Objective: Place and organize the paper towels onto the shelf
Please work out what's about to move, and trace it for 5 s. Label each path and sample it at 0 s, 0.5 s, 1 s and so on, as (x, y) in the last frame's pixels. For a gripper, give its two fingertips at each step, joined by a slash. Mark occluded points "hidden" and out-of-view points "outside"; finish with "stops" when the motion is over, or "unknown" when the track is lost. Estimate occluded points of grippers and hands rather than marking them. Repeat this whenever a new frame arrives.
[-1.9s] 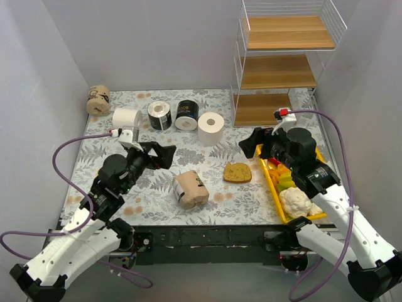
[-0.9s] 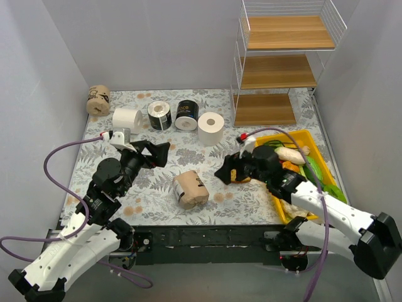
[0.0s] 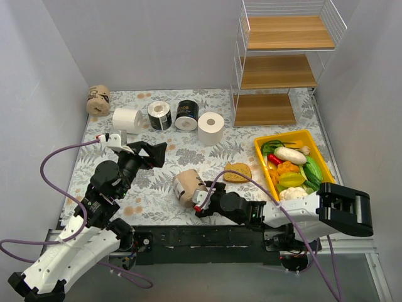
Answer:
brown paper-wrapped roll: (190, 188) (188, 187) (186, 182) (203, 184) (213, 185) hidden hidden hidden (256, 124) (269, 115) (268, 115)
robot's left gripper: (144, 141)/(166, 142) (144, 141)/(166, 142) (143, 141)/(165, 142) (137, 141)/(160, 140) (136, 141)/(159, 140) stops
robot's right gripper: (197, 199)/(203, 182) (193, 198)/(198, 182) (187, 186)/(192, 178) (207, 188)/(213, 182) (208, 178)/(222, 168) (201, 183)/(212, 172) (202, 188)/(208, 182) (207, 169)/(211, 163) (250, 127)/(255, 122) (260, 121)/(264, 116) (260, 122)/(263, 117)

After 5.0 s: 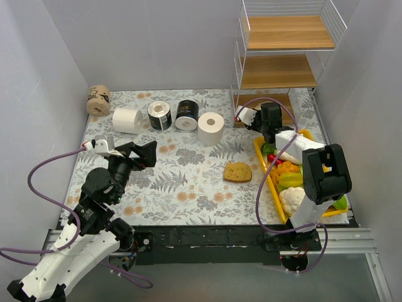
brown paper-wrapped roll: (268, 115) (273, 111) (273, 111) (275, 111) (279, 107) (282, 103) stops
robot's left gripper: (133, 142)/(156, 140) (133, 142)/(156, 140) (134, 142)/(156, 140) (134, 142)/(156, 141) (134, 142)/(156, 140) (134, 142)/(157, 140) (135, 142)/(157, 140) (139, 145)/(162, 140) (113, 118)/(133, 102) (93, 114)/(103, 95) (101, 115)/(107, 98)
robot's right gripper: (260, 123)/(263, 117) (266, 114)/(270, 105) (267, 111)/(272, 101) (264, 113)/(265, 110) (267, 117)/(268, 114) (273, 108)/(274, 105) (261, 110)/(267, 104) (250, 124)/(274, 114) (238, 148)/(256, 140) (240, 151)/(257, 142) (237, 151)/(254, 143)

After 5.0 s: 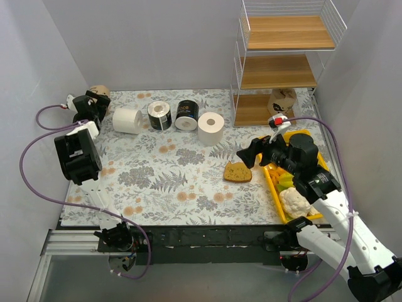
brown paper-wrapped roll: (99, 101) (99, 100) (99, 99) (99, 98) (98, 96) (100, 89) (104, 79) (160, 112) (183, 147) (187, 161) (188, 164)
robot's left gripper: (101, 115)/(107, 98) (99, 109)/(105, 94) (97, 111)/(103, 96) (96, 105)/(102, 93) (98, 102)/(101, 96) (98, 94)/(101, 88) (99, 78)/(102, 73) (156, 110)/(161, 107) (179, 146)/(185, 144) (187, 159)/(202, 159) (164, 131)/(184, 125)
robot's right gripper: (237, 151)/(254, 143) (236, 150)/(253, 143) (235, 148)/(253, 142) (233, 148)/(251, 142) (234, 147)/(251, 141) (238, 147)/(256, 141) (245, 146)/(264, 140) (248, 150)/(267, 144) (248, 154)/(266, 148) (248, 157)/(266, 152) (231, 153)/(248, 145)

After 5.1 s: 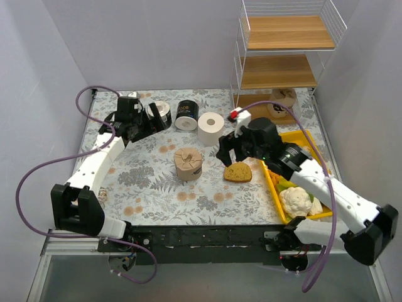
brown paper-wrapped roll: (188, 164) (188, 164) (188, 164) (188, 164) (193, 162) (216, 146) (254, 123) (270, 118) (266, 115) (261, 109) (256, 108)
robot's left gripper: (147, 135)/(167, 127) (128, 153)/(149, 144) (129, 151)/(150, 142) stops
robot's right gripper: (217, 155)/(233, 144) (197, 155)/(212, 146) (191, 157)/(206, 151) (188, 157)/(202, 153) (192, 156)/(199, 155) (223, 138)/(230, 139) (265, 120)/(272, 123) (279, 114)/(285, 119) (275, 114)/(279, 120) (269, 108)/(273, 113) (263, 100)/(269, 109)

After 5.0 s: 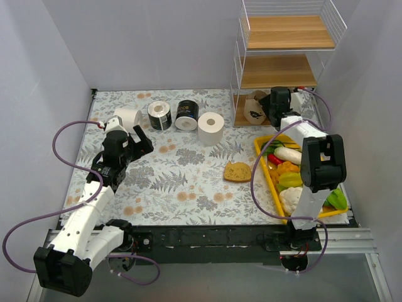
white paper roll: (211, 128) (211, 128) (211, 128) (211, 128) (211, 128) (211, 128) (211, 128) (211, 128) (211, 128) (212, 128) (224, 116)
robot's right gripper: (263, 100)/(269, 109) (262, 101)/(268, 110) (260, 118)/(266, 121) (261, 121)/(265, 124) (257, 110)/(260, 113) (252, 117)/(259, 120) (203, 116)/(218, 109) (196, 126)/(208, 117) (200, 129)/(208, 122) (201, 129)/(207, 123) (215, 112)/(221, 104)

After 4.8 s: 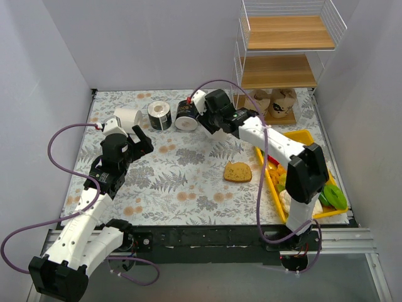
white paper roll: (215, 124) (236, 105) (257, 86) (270, 74) (271, 72) (274, 71) (273, 69) (271, 68) (266, 68) stops
robot's right gripper: (207, 125)/(212, 118) (235, 105)/(242, 96) (259, 92)/(266, 84) (259, 86)/(266, 78) (258, 78)/(264, 70) (257, 75)/(264, 67) (257, 69)/(265, 58) (262, 71)/(269, 64) (266, 71)/(273, 66) (266, 71)/(274, 67) (257, 93)/(279, 84)

